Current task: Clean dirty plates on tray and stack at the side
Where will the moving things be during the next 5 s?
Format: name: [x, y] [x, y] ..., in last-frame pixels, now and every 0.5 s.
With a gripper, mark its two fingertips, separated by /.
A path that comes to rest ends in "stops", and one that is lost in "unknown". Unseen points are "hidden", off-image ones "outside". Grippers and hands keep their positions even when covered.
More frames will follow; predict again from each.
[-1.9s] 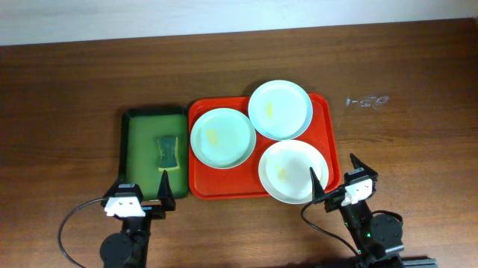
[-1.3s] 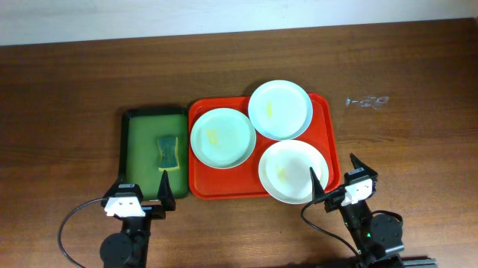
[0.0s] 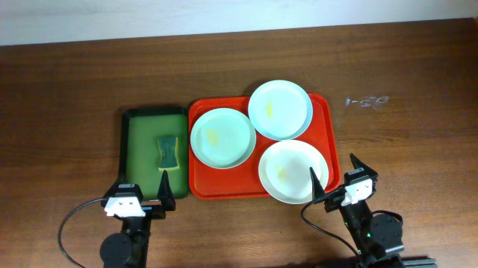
green and yellow sponge: [168, 153] [168, 153] [168, 153] [168, 153] [168, 153] [168, 153] [168, 153] [168, 154] [167, 153] [159, 143] [166, 134]
robot's left gripper: [126, 173]/[165, 171] [126, 173]/[165, 171] [126, 173]/[165, 171] [105, 149]/[153, 145] [151, 138]/[171, 135] [153, 142]/[174, 139] [154, 143]/[174, 139] [164, 156]/[175, 154] [163, 155]/[173, 153] [153, 130]/[153, 130] [157, 143]/[157, 143]
robot's right gripper: [313, 168]/[350, 156] [313, 168]/[350, 156] [312, 168]/[350, 156] [327, 147]/[370, 129] [252, 134]/[265, 133] [251, 135]/[259, 134] [255, 139]/[255, 139] [259, 141]/[259, 141] [250, 145]/[258, 145] [251, 151]/[265, 152] [258, 148]/[260, 149]

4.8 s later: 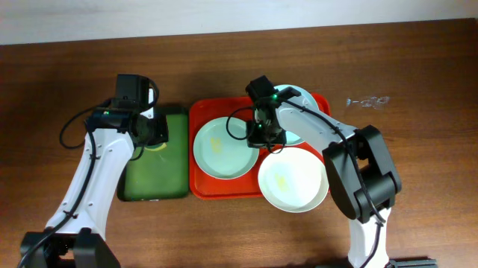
pale green plate: [226, 148] [224, 145] [223, 144] [223, 145] [223, 147] [224, 147] [220, 142] [198, 117] [175, 92] [164, 77] [205, 82]
green and yellow sponge: [155, 137] [182, 130] [208, 132] [215, 137] [215, 138] [215, 148] [156, 151] [154, 156] [151, 160] stops
robot's left gripper: [154, 133]/[154, 133] [159, 135]/[159, 135] [209, 131]/[209, 131] [216, 132]/[216, 132] [209, 131]/[209, 131] [228, 153]/[228, 153] [153, 163]/[153, 163] [109, 115]/[151, 105] stops
robot's right gripper: [258, 146]/[258, 146] [255, 144]/[256, 144] [255, 145]/[255, 145] [255, 145]/[255, 145] [251, 146]/[256, 145] [252, 146]/[256, 145] [246, 148]/[260, 146] [254, 137]/[254, 137] [199, 95]/[199, 95] [179, 70]/[179, 70] [201, 90]/[201, 90]

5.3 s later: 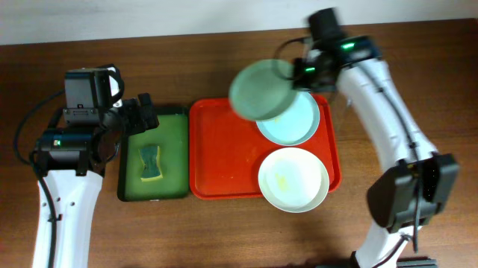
pale green plate: [264, 90] [365, 110] [367, 113] [371, 117] stops
white plate: [294, 179] [294, 179] [295, 179] [300, 178] [301, 178] [292, 178] [264, 173] [247, 165] [238, 156] [233, 151] [234, 153]
robot's left gripper: [108, 116]/[150, 105] [108, 117]/[150, 105] [108, 117]/[150, 105] [108, 116]/[150, 105] [108, 117]/[150, 105] [108, 117]/[150, 105] [108, 117]/[150, 106] [108, 116]/[150, 105] [108, 117]/[150, 105] [108, 117]/[150, 105] [127, 162]/[165, 152]
robot's right gripper: [302, 85]/[303, 85] [390, 123]/[412, 137] [389, 142]/[397, 148] [321, 158]/[337, 159] [317, 164]/[330, 163] [324, 177]/[324, 177] [271, 162]/[271, 162] [287, 163]/[297, 162] [266, 156]/[266, 156] [271, 155]/[273, 155] [267, 156]/[270, 156]

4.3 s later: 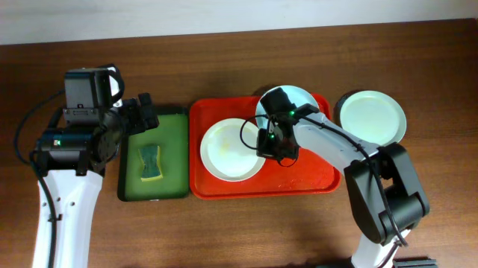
white plate: [233, 150] [234, 152] [235, 155] [236, 158] [234, 158] [231, 159] [229, 159] [229, 159] [229, 159] [225, 147] [183, 118]
green and yellow sponge: [150, 163] [150, 163] [151, 163] [151, 163] [180, 159] [209, 156] [220, 153] [220, 153] [198, 155] [160, 158] [160, 157]
robot's left gripper: [108, 117]/[150, 105] [109, 127]/[152, 116] [152, 160]/[157, 159] [152, 161]/[158, 160] [154, 136]/[154, 136] [210, 143]/[210, 143] [217, 141]/[217, 141] [213, 148]/[213, 148] [164, 134]/[164, 134] [135, 126]/[172, 121] [104, 132]/[151, 126]
robot's right gripper: [265, 155]/[265, 155] [268, 156]/[268, 156] [266, 157]/[270, 156] [260, 157]/[275, 155] [268, 156]/[268, 156] [260, 156]/[260, 156] [261, 158]/[261, 158] [261, 157]/[261, 157] [253, 157]/[268, 158] [259, 150]/[259, 150] [220, 118]/[220, 118]

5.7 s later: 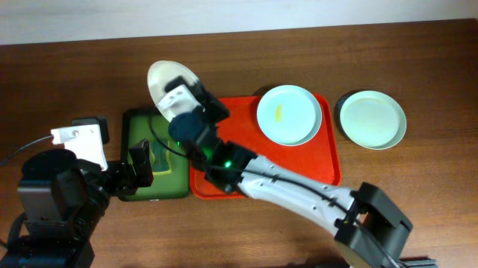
white plate: [176, 93] [369, 92] [371, 110] [372, 118] stops
light blue plate: [289, 115] [289, 115] [289, 115] [282, 125] [256, 147] [250, 151] [247, 151] [243, 150] [240, 150] [238, 150] [235, 150]
green and yellow sponge: [160, 157] [160, 157] [160, 157] [160, 157] [160, 157] [160, 157] [160, 157] [160, 157] [159, 155] [154, 146] [151, 144]
robot's left gripper: [97, 147]/[146, 142] [97, 147]/[146, 142] [97, 147]/[146, 142] [97, 147]/[146, 142] [97, 147]/[146, 142] [97, 147]/[146, 142] [97, 147]/[146, 142] [98, 146]/[147, 141] [151, 153]/[165, 150] [160, 158]/[160, 158] [150, 140]/[150, 140]
robot's right gripper: [200, 83]/[200, 83] [397, 107]/[397, 107] [365, 112]/[387, 122] [318, 119]/[318, 119] [271, 150]/[290, 149] [265, 150]/[296, 149] [265, 150]/[296, 149] [274, 150]/[274, 150] [272, 147]/[273, 147] [268, 145]/[275, 145] [265, 145]/[265, 145]

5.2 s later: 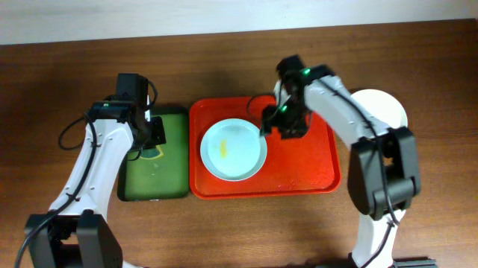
green and yellow sponge: [151, 145] [153, 145] [160, 146] [190, 148] [211, 150] [211, 145] [202, 144] [170, 149] [157, 159] stops
robot's left gripper: [150, 141]/[150, 141] [153, 141]/[153, 141] [153, 141]/[153, 141] [181, 139]/[181, 139] [220, 151]/[220, 151] [211, 145]/[211, 145] [210, 143]/[210, 143] [192, 129]/[192, 129] [154, 163]/[158, 162] [83, 131]/[122, 109] [81, 132]/[119, 110]
robot's right gripper: [260, 137]/[280, 139] [300, 115]/[303, 115] [262, 140]/[271, 140] [256, 152]/[256, 152] [255, 153]/[256, 153] [255, 153]/[256, 153] [256, 153]/[256, 153] [255, 153]/[256, 153] [254, 149]/[264, 150] [258, 150]/[260, 151] [258, 149]/[258, 149]

